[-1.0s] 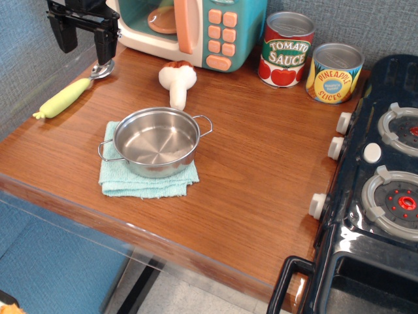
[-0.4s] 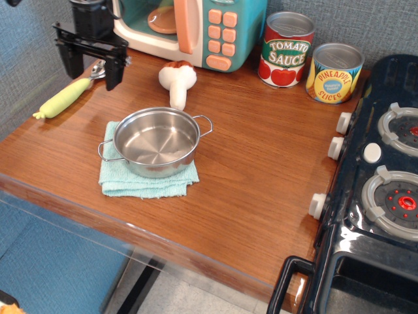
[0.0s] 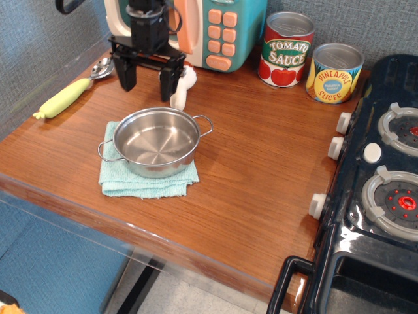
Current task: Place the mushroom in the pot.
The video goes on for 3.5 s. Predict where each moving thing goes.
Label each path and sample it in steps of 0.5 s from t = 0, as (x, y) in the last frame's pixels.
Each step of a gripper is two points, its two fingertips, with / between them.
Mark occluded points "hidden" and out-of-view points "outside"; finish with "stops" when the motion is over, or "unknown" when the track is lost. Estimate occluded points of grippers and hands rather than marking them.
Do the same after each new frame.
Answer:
white and brown plush mushroom: (178, 80) (178, 80) (178, 80) (174, 62) (159, 60) (140, 98) (150, 132) (144, 137)
black robot gripper: (129, 89)/(166, 100) (145, 92)/(183, 102) (161, 94)/(200, 105) (158, 83)/(184, 89) (142, 80)/(159, 86) (118, 109)/(138, 118) (120, 114)/(152, 128) (110, 104)/(149, 121)

